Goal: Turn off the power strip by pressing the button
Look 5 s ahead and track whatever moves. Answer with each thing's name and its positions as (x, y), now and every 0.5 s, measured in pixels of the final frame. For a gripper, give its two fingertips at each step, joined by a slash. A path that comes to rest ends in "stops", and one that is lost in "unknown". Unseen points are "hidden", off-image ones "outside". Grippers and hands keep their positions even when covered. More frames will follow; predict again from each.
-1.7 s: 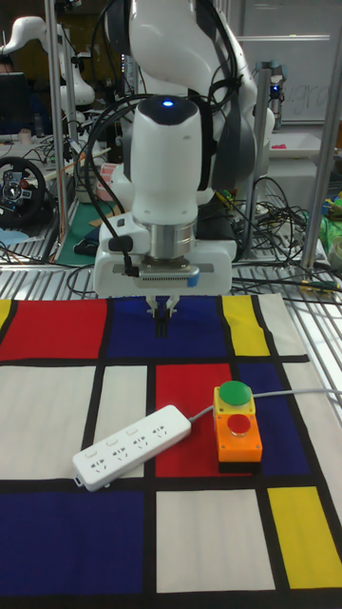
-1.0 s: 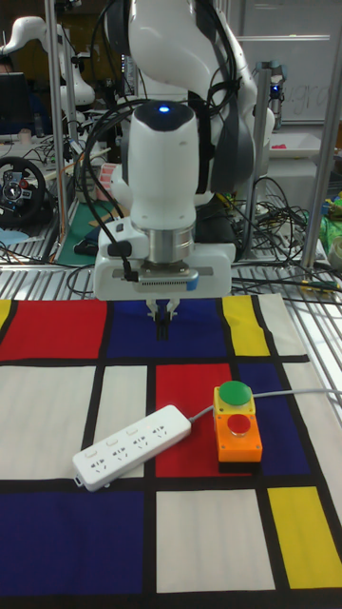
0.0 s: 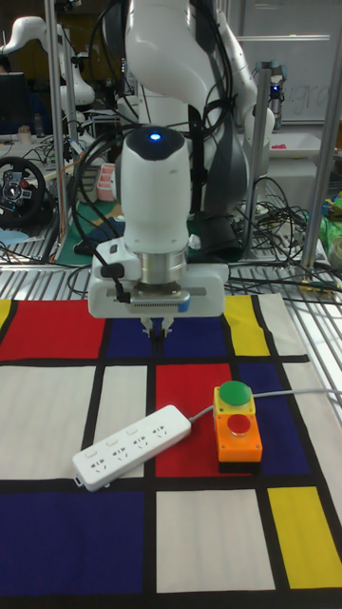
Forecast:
robot gripper: (154, 354)/(161, 354) (151, 360)/(157, 361) (149, 364)/(156, 365) (149, 367)/(155, 367) (148, 369)/(155, 369) (147, 369)/(154, 369) (146, 367)/(152, 368) (145, 369)/(152, 369) (144, 372)/(153, 373) (141, 379)/(158, 381) (139, 385)/(163, 389)

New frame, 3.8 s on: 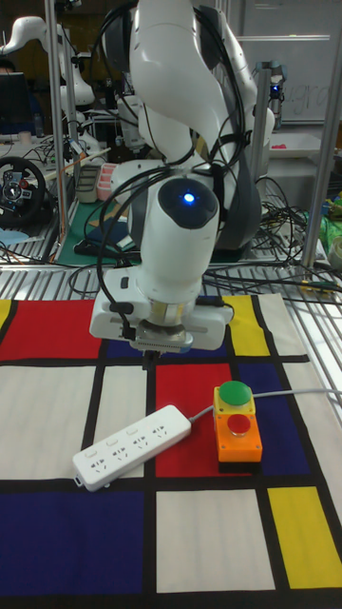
robot gripper: (145, 369)/(151, 370) (142, 376)/(156, 378) (140, 383)/(161, 385) (137, 389)/(166, 393) (135, 396)/(171, 401) (132, 402)/(177, 409) (128, 409)/(178, 416) (118, 413)/(168, 420) (110, 416)/(160, 422) (107, 416)/(156, 422) (104, 416)/(153, 421)

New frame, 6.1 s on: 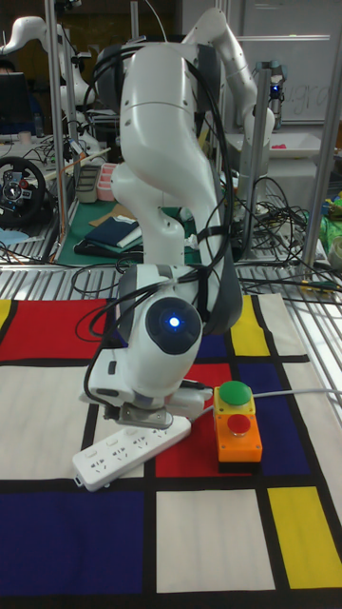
robot gripper: (103, 414)/(152, 422) (101, 410)/(150, 418) (98, 406)/(148, 413) (96, 404)/(147, 412) (97, 408)/(147, 415) (98, 412)/(147, 418) (98, 414)/(148, 420) (99, 415)/(148, 422) stops

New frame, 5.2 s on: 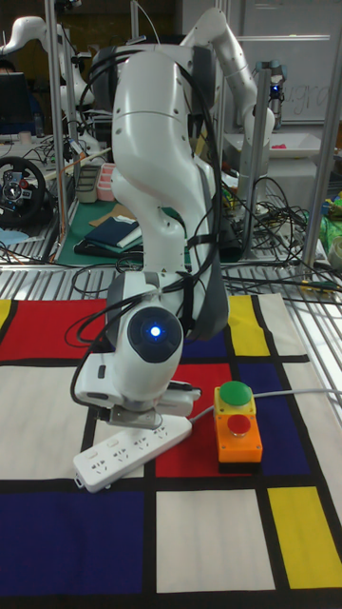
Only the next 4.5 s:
robot gripper: (98, 416)/(148, 423) (102, 397)/(152, 406) (108, 381)/(161, 388) (115, 362)/(172, 365) (114, 357)/(171, 360) (113, 350)/(171, 353) (115, 346)/(172, 348) (119, 340)/(177, 343) (134, 341)/(162, 342) (143, 341)/(153, 342)

